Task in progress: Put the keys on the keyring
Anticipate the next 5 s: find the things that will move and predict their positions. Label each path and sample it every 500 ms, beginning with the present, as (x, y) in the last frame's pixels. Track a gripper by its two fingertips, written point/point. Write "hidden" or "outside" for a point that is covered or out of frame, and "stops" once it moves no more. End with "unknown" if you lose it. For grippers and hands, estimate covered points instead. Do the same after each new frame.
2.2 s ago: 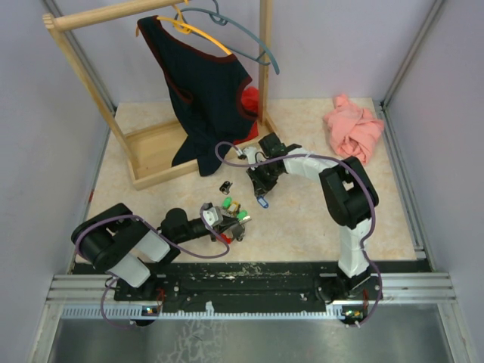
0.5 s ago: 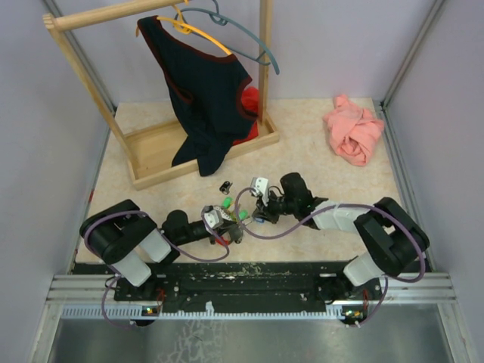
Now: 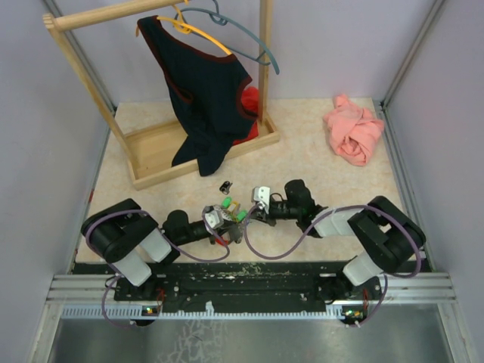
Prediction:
key with blue tag: hidden hidden (268, 219) (266, 215) (264, 210) hidden hidden hidden hidden hidden (265, 213)
robot's right gripper: (246, 216)/(246, 215) (251, 208)/(251, 207) (268, 214)/(269, 213) (269, 209)/(269, 209) (262, 207)/(266, 204) (242, 217)/(243, 212) (237, 222)/(237, 218) (235, 222)/(235, 219) (235, 225)/(234, 221) (234, 224)/(234, 223) (237, 220)/(237, 219)

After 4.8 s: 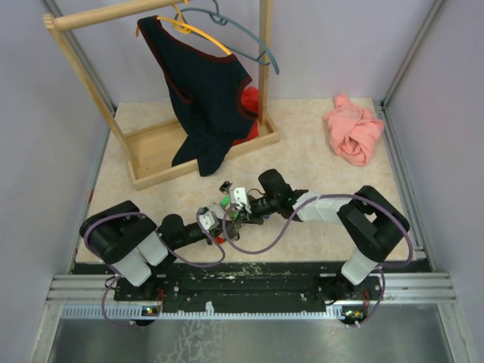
robot's left gripper: (234, 223)/(234, 223) (234, 224)/(235, 225) (236, 226)/(237, 228) (237, 221)/(238, 224) (233, 219)/(235, 223) (232, 219)/(234, 224) (238, 214)/(240, 217) (235, 227)/(237, 228) (236, 231)/(237, 233) (235, 225)/(237, 227) (226, 223)/(232, 223)
robot's right gripper: (235, 222)/(235, 221) (240, 219)/(240, 218) (238, 220)/(238, 219) (237, 221)/(237, 220) (236, 221)/(236, 220) (237, 221)/(236, 220) (249, 231)/(251, 226) (247, 236)/(250, 232) (245, 240)/(246, 239) (247, 230)/(247, 230) (246, 228)/(246, 227)

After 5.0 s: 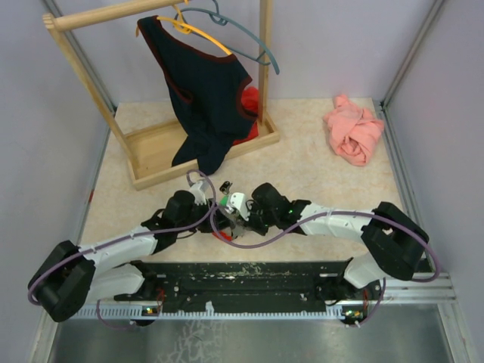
metal keyring holder with red handle and coloured key tags: (228, 223) (227, 223) (224, 220) (220, 212) (217, 193) (223, 186) (224, 185) (222, 183) stops
robot's left gripper: (226, 223)/(232, 223) (226, 229)/(233, 225) (230, 226)/(232, 225) (229, 221)/(229, 221) (226, 202)/(226, 202) (228, 195)/(228, 195) stops
robot's right gripper: (246, 228)/(246, 227) (244, 228)/(244, 227) (240, 228)/(241, 227) (241, 227)/(242, 226) (245, 224)/(247, 219) (241, 208)/(244, 203) (240, 208)/(242, 204) (236, 210)/(238, 206) (235, 207)/(237, 203) (235, 204)/(237, 201) (235, 202)/(236, 202)

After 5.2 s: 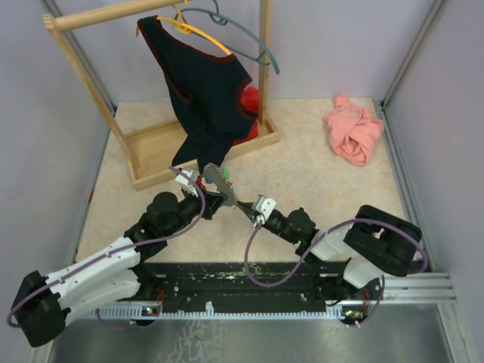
metal keyring holder with red handle and coloured key tags: (218, 184) (225, 213) (228, 226) (226, 227) (224, 228) stops
robot's left gripper: (224, 195)/(224, 195) (216, 210)/(222, 210) (212, 210)/(219, 213) (223, 208)/(228, 216) (231, 214)/(233, 221) (233, 215)/(234, 220) (236, 219)/(236, 220) (236, 219)/(236, 219) stops
robot's right gripper: (236, 203)/(236, 202) (235, 212)/(235, 211) (233, 210)/(233, 209) (235, 215)/(235, 214) (236, 217)/(236, 216) (236, 219)/(236, 218) (235, 219)/(235, 218) (240, 216)/(240, 211) (247, 212)/(249, 203) (251, 213)/(255, 204) (242, 215)/(243, 206)

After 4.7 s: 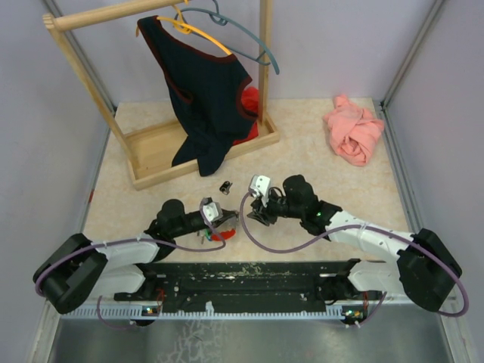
robot's right gripper: (247, 214)/(251, 205) (237, 214)/(237, 208) (238, 219)/(238, 213) (238, 215)/(238, 214) (236, 215)/(236, 214) (242, 212)/(243, 208) (258, 210)/(263, 205) (257, 204)/(262, 201) (260, 207)/(264, 204) stops

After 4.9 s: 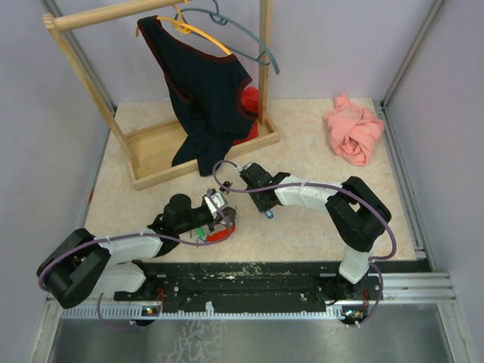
key with blue tag: (268, 212) (267, 212) (260, 208) (256, 209) (256, 213) hidden hidden hidden hidden hidden hidden
robot's left gripper: (233, 210)/(233, 210) (233, 210)/(233, 210) (235, 212)/(235, 212) (237, 215)/(237, 215) (238, 220)/(238, 220) (239, 222)/(239, 222) stops
robot's right gripper: (264, 207)/(266, 206) (264, 206)/(265, 206) (258, 199)/(259, 199) (252, 210)/(253, 209) (248, 220)/(248, 219) (245, 219)/(245, 218) (246, 221)/(246, 220) stops

